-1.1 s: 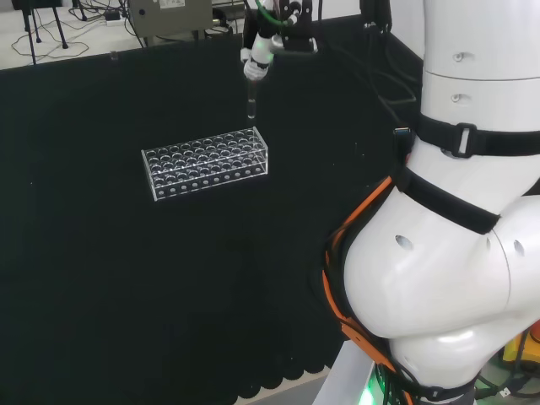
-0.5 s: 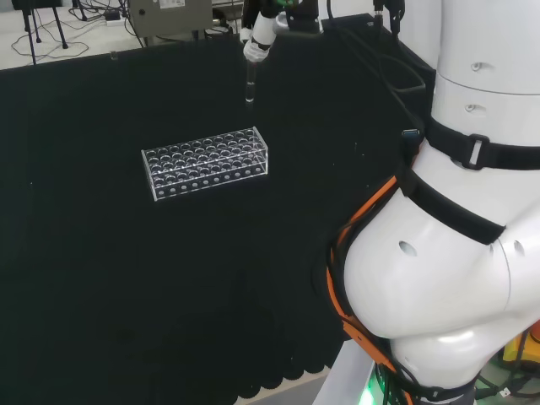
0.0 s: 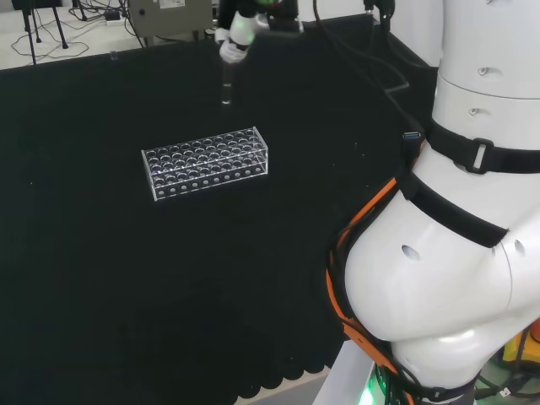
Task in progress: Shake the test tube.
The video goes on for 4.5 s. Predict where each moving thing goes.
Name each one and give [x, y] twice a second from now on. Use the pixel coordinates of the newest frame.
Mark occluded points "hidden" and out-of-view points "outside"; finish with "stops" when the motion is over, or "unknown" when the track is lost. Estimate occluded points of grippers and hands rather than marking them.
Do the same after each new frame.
clear glass test tube: [227, 80] [211, 81] [260, 84] [321, 70] [290, 73] [235, 78] [213, 81] [245, 81] [280, 75] [287, 71]
robot's hand: [237, 50] [215, 51] [263, 54] [325, 42] [299, 43] [237, 51] [210, 51] [249, 52] [295, 45] [279, 43]

